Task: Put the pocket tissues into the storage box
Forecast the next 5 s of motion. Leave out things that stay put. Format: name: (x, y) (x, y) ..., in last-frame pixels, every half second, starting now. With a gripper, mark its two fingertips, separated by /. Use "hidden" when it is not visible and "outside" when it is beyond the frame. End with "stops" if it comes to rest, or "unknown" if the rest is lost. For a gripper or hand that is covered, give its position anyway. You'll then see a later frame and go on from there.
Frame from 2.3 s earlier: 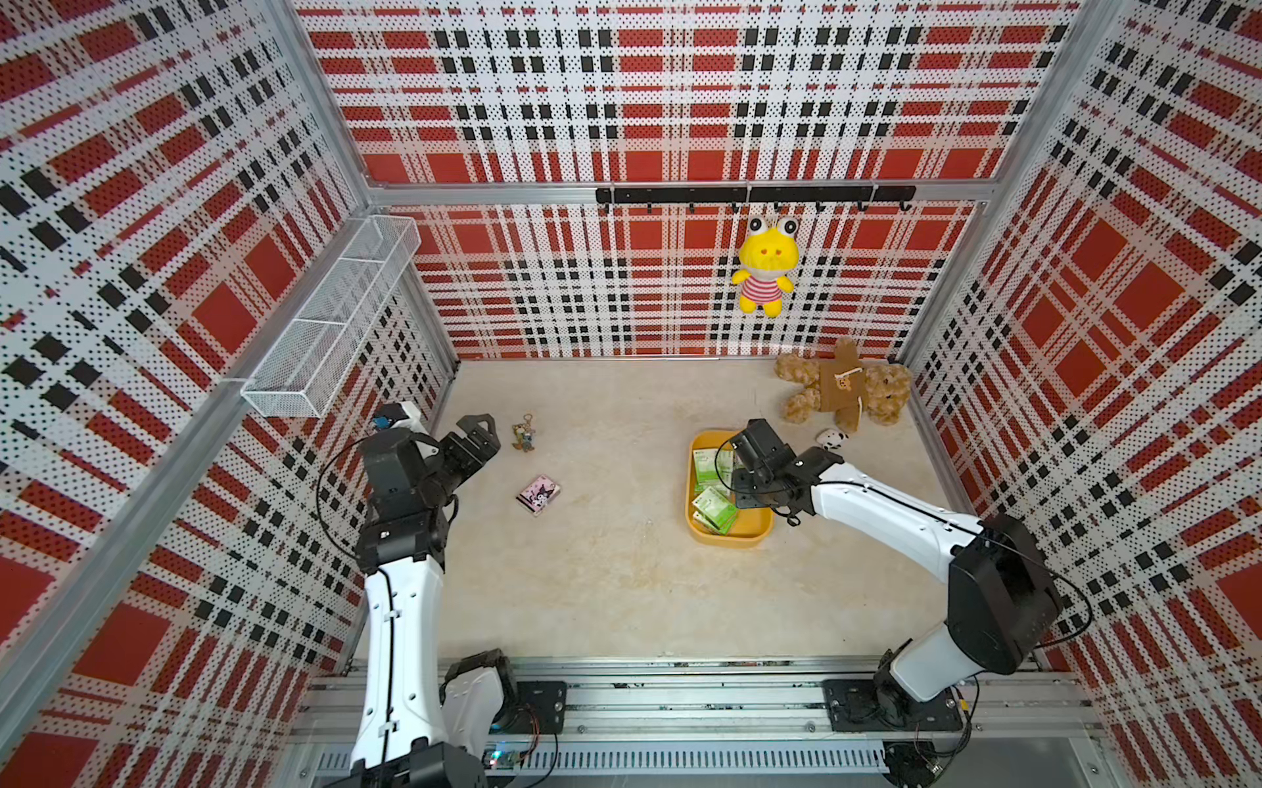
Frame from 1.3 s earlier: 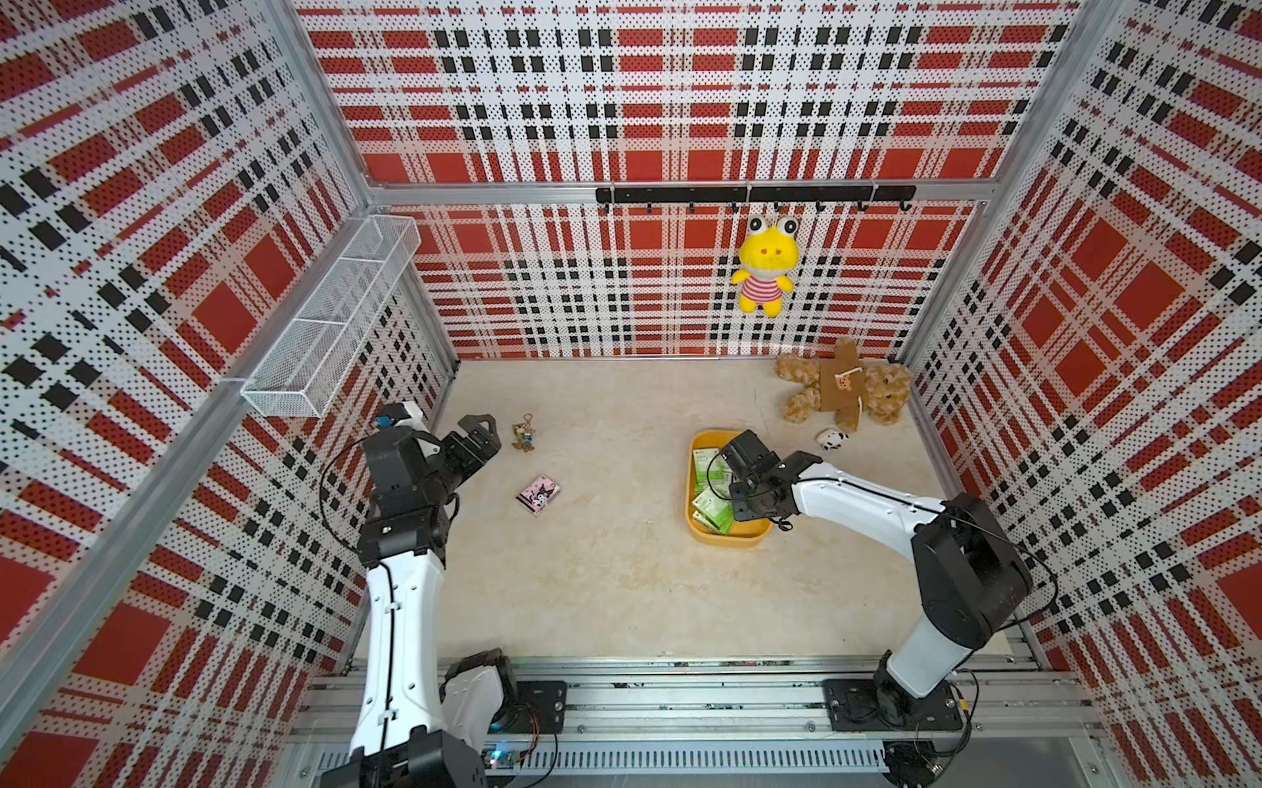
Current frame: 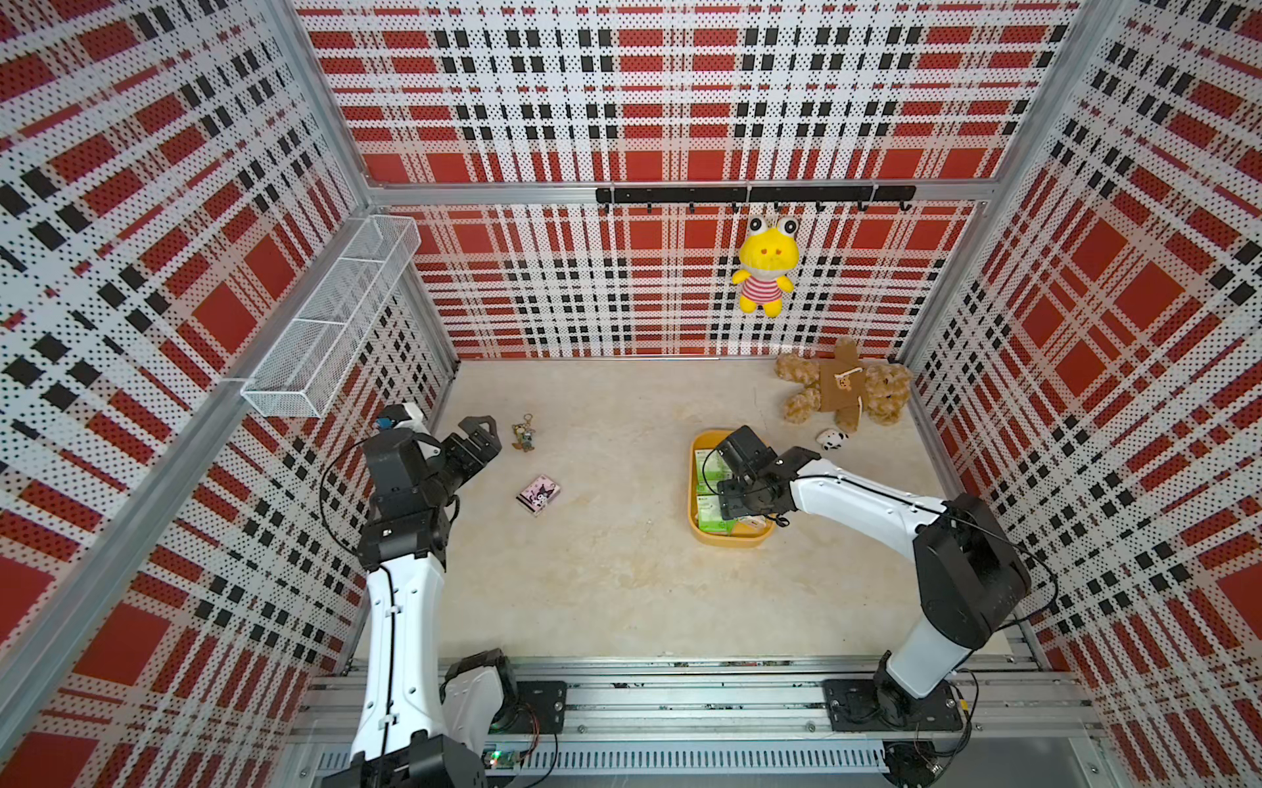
pink tissue pack: (538, 492) (538, 492) hidden hidden hidden hidden hidden hidden (542, 492) (564, 480) (645, 476)
robot's left gripper: (455, 452)/(492, 420) (454, 452)/(492, 420) (430, 444)/(467, 407) (430, 441)/(466, 403) (440, 452)/(475, 415) stops
robot's right gripper: (726, 504)/(763, 500) (671, 476)/(709, 469) (565, 500)/(605, 486) (526, 500)/(568, 480) (518, 513)/(555, 483) (520, 506)/(556, 475) (523, 507)/(558, 476) (520, 519)/(553, 487) (524, 514)/(551, 489) (544, 512)/(568, 489) (639, 476)/(670, 457)

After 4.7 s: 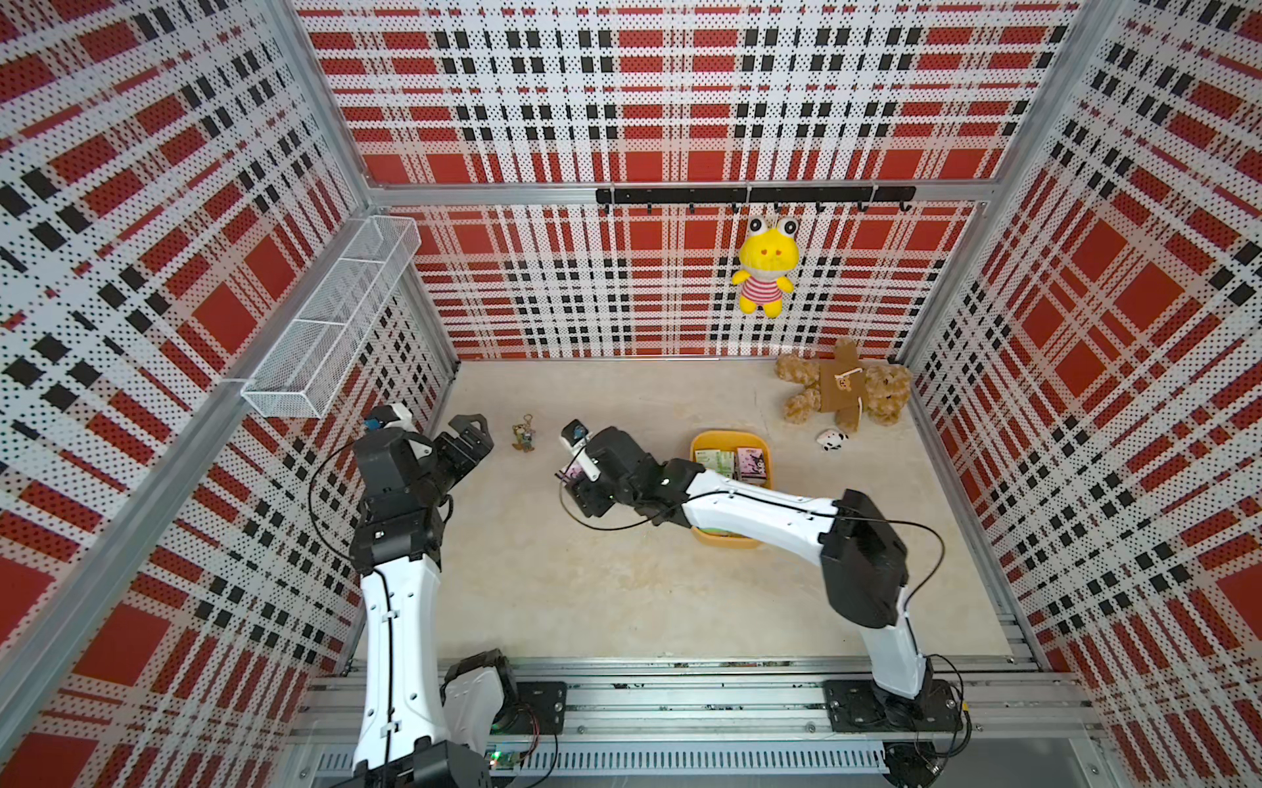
pink tissue pack: (574, 475) (708, 477) (745, 491) hidden (743, 506) hidden hidden (741, 506) (741, 506) hidden hidden
robot's left gripper: (446, 452)/(483, 418) (451, 453)/(487, 418) (456, 450)/(491, 416) (457, 453)/(492, 419) (457, 455)/(492, 421) (459, 457)/(494, 423) (462, 459)/(497, 426) (461, 451)/(496, 417) (465, 435)/(501, 402) stops
robot's right gripper: (568, 487)/(596, 464) (697, 486)/(731, 471) (736, 503)/(771, 493) (725, 513)/(770, 498) (720, 480)/(768, 466) (714, 514)/(761, 502) (712, 524)/(758, 515) (711, 461)/(760, 452) (712, 472)/(761, 461) (659, 522)/(703, 504) (665, 525)/(709, 509)

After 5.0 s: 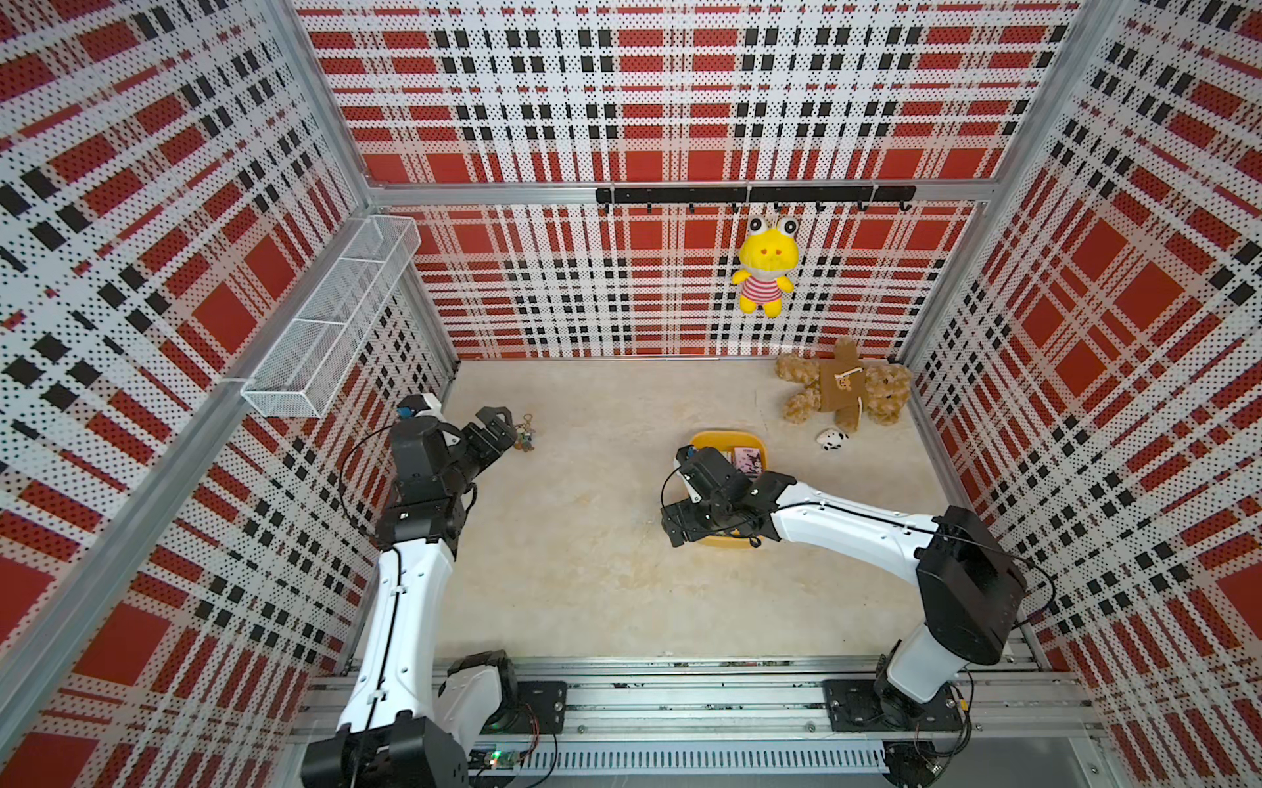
robot's left gripper: (470, 443)/(507, 411) (469, 444)/(507, 412) (469, 443)/(507, 412) (470, 443)/(507, 412) (469, 444)/(507, 413) (467, 450)/(505, 418) (451, 440)/(493, 410) (450, 459)/(499, 437) (494, 461)/(544, 451) (480, 470)/(531, 457) (479, 466)/(530, 453)
robot's right gripper: (665, 525)/(709, 509) (680, 525)/(725, 510) (671, 508)/(717, 492) (699, 515)/(745, 507) (698, 520)/(744, 514) (695, 515)/(740, 508) (720, 438)/(769, 431) (825, 461)/(876, 472) (838, 529)/(889, 541) (834, 530)/(883, 545) (824, 462)/(873, 464)

